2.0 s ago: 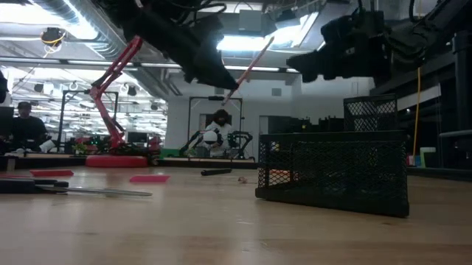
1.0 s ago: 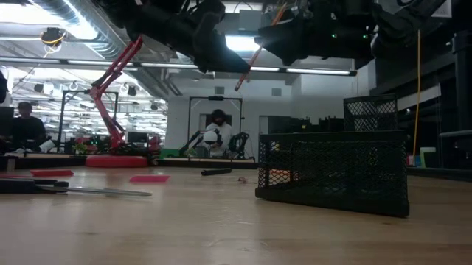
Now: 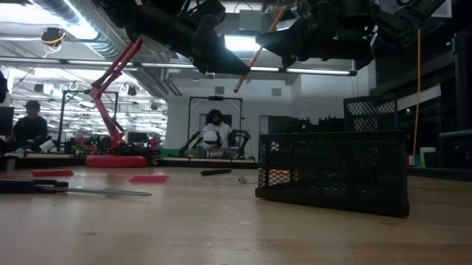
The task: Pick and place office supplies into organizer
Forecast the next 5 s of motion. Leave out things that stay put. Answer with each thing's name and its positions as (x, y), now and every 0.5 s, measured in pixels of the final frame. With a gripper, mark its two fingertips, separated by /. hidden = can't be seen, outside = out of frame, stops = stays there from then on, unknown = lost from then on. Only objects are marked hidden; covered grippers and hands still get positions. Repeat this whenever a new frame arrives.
orange pencil: (260, 48) (285, 43) (322, 43) (337, 54) (352, 64) (364, 77) (362, 98) (367, 115) (361, 126) stops
robot's left gripper: (247, 71)/(247, 70) (233, 63)/(234, 63) (198, 54)/(198, 54) (186, 49)/(186, 49) stops
robot's right gripper: (255, 39)/(255, 39) (279, 35)/(279, 36) (313, 35)/(312, 36) (340, 24)/(340, 26) (360, 42)/(359, 44) (348, 79)/(348, 79) (346, 94)/(347, 95) (349, 96)/(351, 100) (338, 81)/(342, 87) (327, 60)/(331, 62) (314, 37)/(314, 37)

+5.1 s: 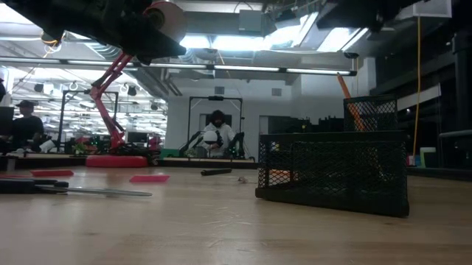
robot's right gripper: (314, 26)/(314, 26) (329, 30)/(329, 30) (333, 71)/(333, 71) (341, 108)/(341, 108) (346, 121)/(346, 121) (348, 148)/(347, 148) (354, 153)/(347, 152) (356, 164)/(346, 162) (363, 178)/(352, 176) (361, 181)/(351, 180) (355, 180)/(353, 180)

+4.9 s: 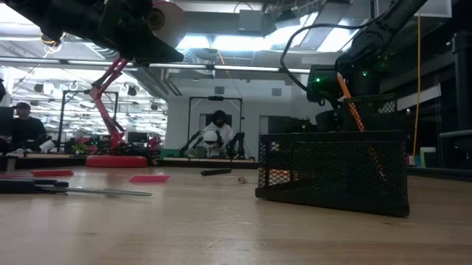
black pen: hidden hidden hidden (339, 79) (337, 38) (347, 32) (346, 58) (344, 83) (346, 91) (355, 114) (361, 129)
robot's right gripper: (355, 180)/(352, 180) (353, 178)/(352, 177) (339, 139)/(339, 139) (330, 75)/(330, 76) (329, 32)/(328, 33) (338, 25)/(337, 27) (347, 38)/(346, 39) (335, 71)/(334, 72) (338, 80)/(337, 82) (339, 82)/(337, 86) (347, 18)/(343, 24)

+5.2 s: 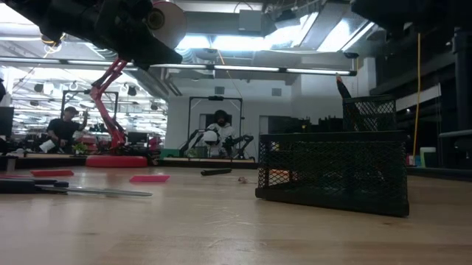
red eraser: (52, 173) (52, 173) (52, 173) (52, 173) (52, 173) (52, 173) (51, 172) (47, 169) (48, 169) (58, 165) (94, 146)
robot's left gripper: (181, 60)/(181, 59) (167, 69)/(167, 69) (114, 80)/(114, 80) (89, 101)/(88, 101) (78, 112)/(81, 113) (47, 145)/(52, 149) (49, 164)/(55, 168) (47, 173)/(53, 176) (45, 174)/(49, 177) (51, 175)/(51, 175) (95, 151)/(95, 151)
robot's right gripper: (351, 1)/(348, 7) (336, 12)/(336, 12) (334, 24)/(334, 24) (334, 26)/(334, 27) stops

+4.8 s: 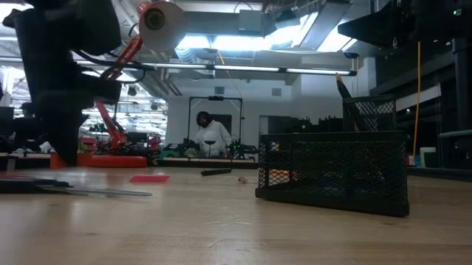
red eraser: (72, 160) (127, 125) (184, 82) (221, 66) (248, 73) (271, 87) (289, 104) (307, 121) (315, 136) (319, 140) (324, 137)
robot's left gripper: (74, 164)/(75, 164) (132, 130)/(132, 130) (196, 87)/(195, 86) (225, 54)/(225, 53) (255, 70)/(254, 69) (289, 92)/(289, 91) (312, 117)/(311, 116) (311, 127)/(311, 126) (320, 130)/(321, 129) (321, 145)/(322, 143) (325, 138)/(327, 133)

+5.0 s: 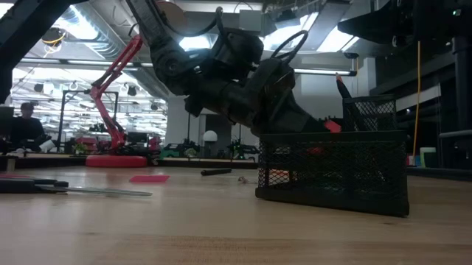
red eraser: (324, 137) (319, 175) stops
black pen: (216, 172) (216, 172) (216, 172) (216, 172) (216, 172) (214, 171) (211, 171) (225, 135) (242, 91) hidden hidden
robot's left gripper: (325, 138)/(327, 133) (324, 118)/(325, 110) (268, 101)/(268, 99) (226, 119)/(229, 119) (219, 140)/(226, 140) (212, 171)/(220, 173) (207, 176)/(210, 177) (207, 169)/(208, 169) (235, 105)/(235, 105) (266, 39)/(267, 38) outside
robot's right gripper: (334, 26)/(334, 27) (334, 27)/(334, 27) (334, 28)/(334, 29) (334, 22)/(334, 22) (334, 21)/(334, 21) (334, 22)/(334, 22) (334, 23)/(334, 23) (334, 24)/(334, 24) (334, 24)/(334, 24) outside outside

